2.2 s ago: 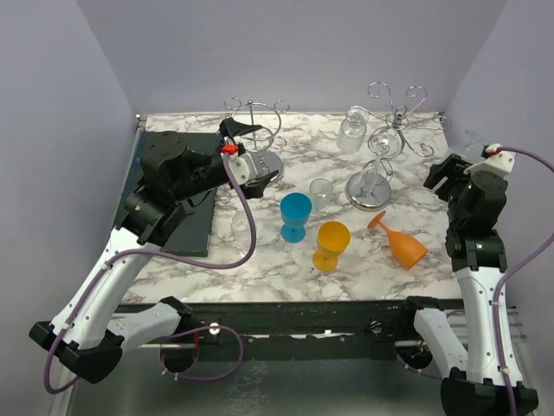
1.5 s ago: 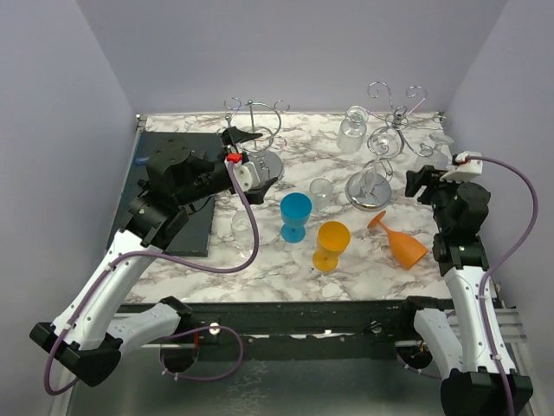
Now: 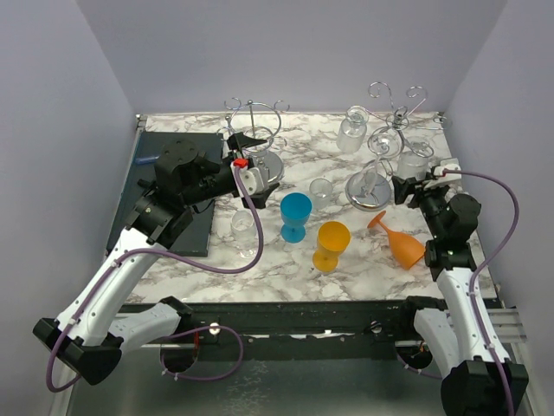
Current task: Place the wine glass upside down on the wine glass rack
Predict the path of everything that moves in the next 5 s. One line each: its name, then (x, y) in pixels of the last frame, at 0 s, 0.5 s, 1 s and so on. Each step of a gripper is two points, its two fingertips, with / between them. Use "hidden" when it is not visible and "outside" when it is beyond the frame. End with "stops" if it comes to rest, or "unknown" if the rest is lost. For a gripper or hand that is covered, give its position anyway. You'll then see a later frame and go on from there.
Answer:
clear ribbed wine glass: (414, 161) (417, 163) (421, 165) (425, 165) (423, 165) (422, 164) stops
robot's left gripper: (268, 143)/(280, 183) (269, 146)/(280, 186) (270, 146)/(281, 186) (270, 146)/(281, 186) (270, 146)/(281, 186) (271, 147)/(282, 186) (275, 142)/(288, 181) (312, 80)/(326, 108) (364, 88)/(372, 111) (380, 97)/(387, 119) (389, 100)/(394, 117)
robot's right gripper: (396, 175)/(420, 171) (398, 174)/(422, 169) (404, 178)/(428, 175) (407, 177)/(431, 177) (405, 174)/(429, 174) (405, 176)/(439, 177) (418, 149)/(457, 145) (421, 93)/(448, 102) (437, 94)/(464, 106) (447, 110)/(467, 121) (447, 116)/(458, 124)

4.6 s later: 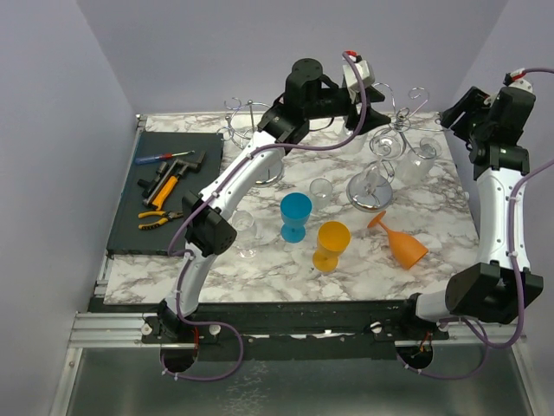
clear ribbed wine glass: (418, 162) (419, 163) (418, 164) (416, 167) (413, 168) (407, 170) (396, 173) (383, 172) (380, 171) stops
clear champagne flute: (377, 163) (377, 163) (375, 164) (371, 165) (368, 166) (364, 165) (358, 162) (348, 155) (345, 153) stops
robot's left gripper: (383, 97)/(390, 118) (391, 102)/(395, 118) (397, 115)/(401, 127) (399, 110)/(402, 117) (397, 109)/(399, 114) (397, 110)/(397, 112) (400, 112)/(400, 113) (398, 113)/(398, 113) (393, 118)/(394, 119) stops
robot's right gripper: (446, 113)/(464, 124) (448, 117)/(457, 123) (452, 121)/(452, 122) (451, 125)/(451, 125) (450, 125)/(450, 125) (450, 131)/(450, 131) (448, 146)/(448, 146) (432, 150)/(446, 163) (440, 133)/(454, 145) (441, 114)/(450, 123) (442, 118)/(442, 118)

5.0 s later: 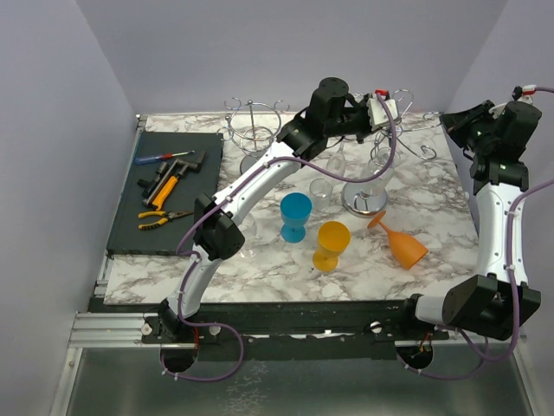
clear champagne flute: (341, 152) (342, 153) (346, 154) (347, 154) (345, 153) (343, 152) (344, 152) (352, 152) stops
robot's left gripper: (392, 120)/(392, 120) (398, 119)/(398, 120) (400, 119)/(400, 119) (402, 119)/(402, 119) (398, 118)/(398, 118) (382, 103)/(390, 121) (376, 102)/(389, 127) (374, 85)/(395, 116) (313, 68)/(340, 96) (275, 78)/(304, 104) (274, 81)/(303, 106)
robot's right gripper: (442, 117)/(442, 118) (445, 122)/(445, 122) (449, 127)/(449, 127) (451, 128)/(451, 128) (445, 124)/(447, 126) (423, 121)/(430, 129) (420, 120)/(428, 127) (429, 106)/(445, 113) (400, 113)/(417, 110) (388, 121)/(405, 113) (388, 119)/(397, 114)

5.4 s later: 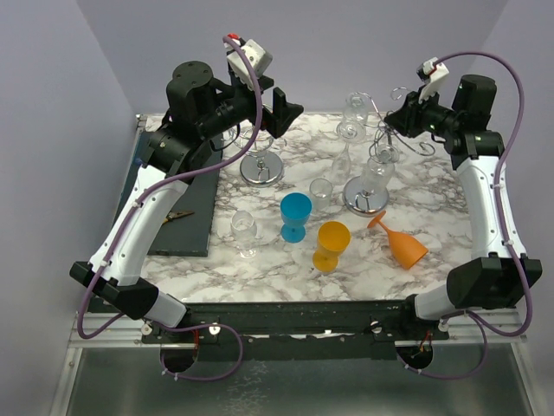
clear ribbed wine glass: (379, 167) (364, 167) (364, 157) (364, 148) (351, 140) (342, 138) stops
clear wine glass: (356, 113) (359, 110) (370, 106) (380, 101) (383, 98) (387, 99) (390, 102) stops
clear champagne flute: (345, 152) (333, 146) (342, 137) (351, 127) (348, 121) stops
robot's left gripper: (273, 81)/(302, 106) (274, 80)/(302, 106) (273, 79)/(301, 106) (273, 80)/(302, 107) (273, 80)/(301, 108) (272, 84)/(299, 113) (268, 93)/(295, 121) (258, 101)/(288, 125) (240, 110)/(273, 128) (228, 122)/(260, 138) (227, 132)/(258, 147)
robot's right gripper: (386, 118)/(389, 116) (384, 117)/(386, 116) (389, 111)/(390, 110) (399, 104)/(400, 103) (386, 100)/(388, 99) (393, 101)/(395, 101) (389, 107)/(398, 107) (399, 74)/(437, 80) (384, 167)/(416, 173) (354, 211)/(378, 214) (341, 225)/(361, 227)

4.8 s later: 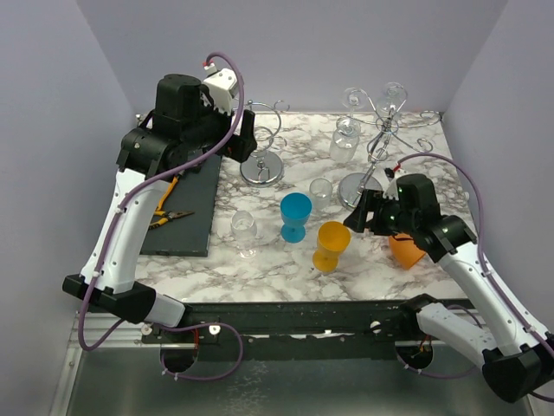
yellow goblet: (331, 245) (331, 245) (333, 237) (335, 228) (349, 211) (348, 178) (328, 160) (320, 172) (313, 183) (311, 193) (333, 195)
robot's left gripper: (225, 129)/(257, 144) (229, 134)/(260, 149) (234, 137)/(263, 152) (239, 141)/(267, 156) (243, 143)/(269, 158) (253, 153)/(276, 169) (279, 161)/(299, 180) (288, 155)/(289, 156) (280, 158)/(281, 160) (298, 151)/(298, 153) (320, 156)/(320, 158)
robot's right gripper: (345, 221)/(366, 224) (336, 237)/(350, 237) (349, 230)/(349, 230) (355, 220)/(355, 220) (373, 203)/(373, 203) (379, 169)/(379, 169) (355, 155)/(355, 155) (344, 173)/(365, 162) (345, 187)/(364, 171) (318, 203)/(329, 188) (318, 211)/(327, 195)

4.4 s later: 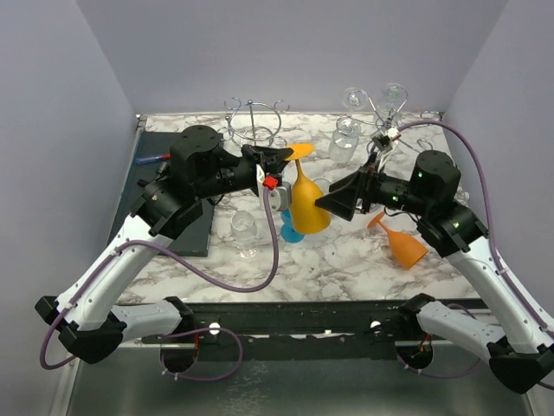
yellow goblet: (306, 192) (329, 195) (351, 197) (371, 195) (381, 189) (383, 182) (384, 175) (384, 171) (376, 170) stops
robot's left gripper: (293, 153)/(294, 154) (315, 153)/(315, 154) (325, 138)/(326, 168) (305, 136)/(318, 178) (300, 147)/(312, 187) (300, 149)/(312, 190) stops
robot's right gripper: (317, 200)/(330, 187) (316, 213)/(326, 197) (333, 212)/(346, 198) (357, 205)/(379, 202) (370, 195)/(393, 194) (367, 183)/(392, 183) (368, 180)/(394, 181) (371, 177)/(396, 178) (362, 176)/(386, 175) (357, 177)/(381, 173) (360, 182)/(385, 179)

